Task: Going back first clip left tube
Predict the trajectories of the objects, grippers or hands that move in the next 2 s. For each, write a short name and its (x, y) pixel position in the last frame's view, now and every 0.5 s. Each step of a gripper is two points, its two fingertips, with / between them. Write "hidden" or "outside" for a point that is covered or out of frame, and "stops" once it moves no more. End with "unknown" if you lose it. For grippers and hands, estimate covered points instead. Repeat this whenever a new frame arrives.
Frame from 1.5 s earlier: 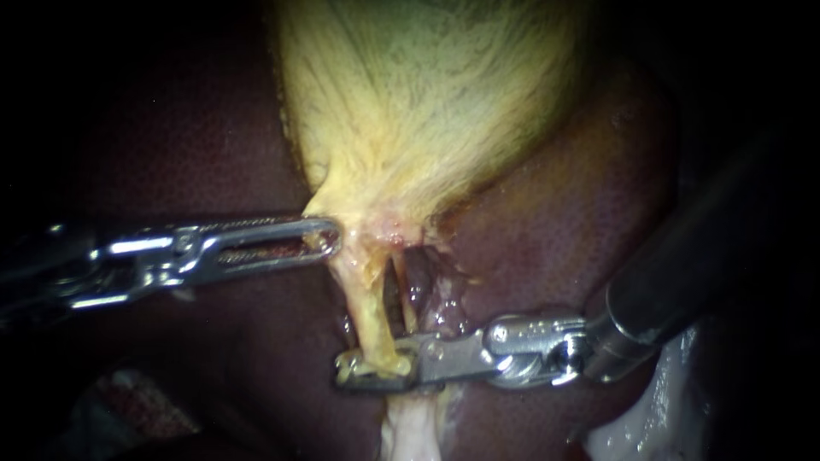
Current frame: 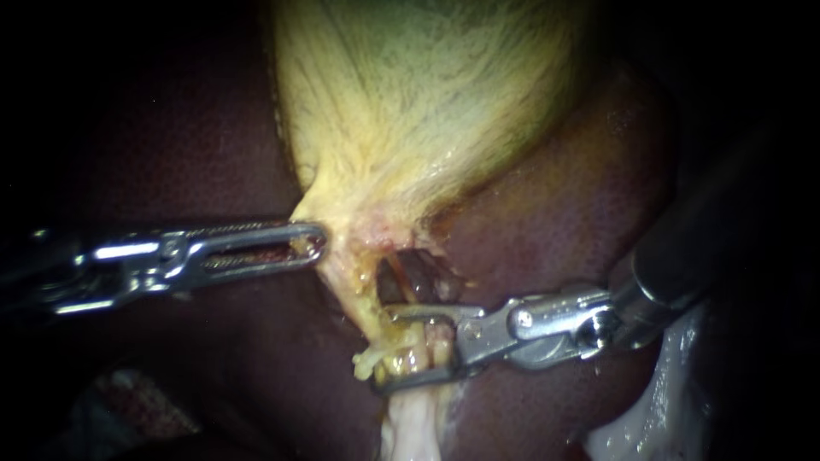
thick yellowish duct: (368, 311) (370, 306) (379, 304) (388, 301) (393, 300)
left gripper: (328, 238)/(325, 243) (327, 230)/(324, 236) (344, 224)/(342, 231) (362, 218)/(361, 226) (373, 214)/(372, 223)
right gripper: (383, 311)/(378, 388) (455, 305)/(448, 380) (470, 286)/(465, 365) (485, 267)/(481, 350) (495, 256)/(491, 341)

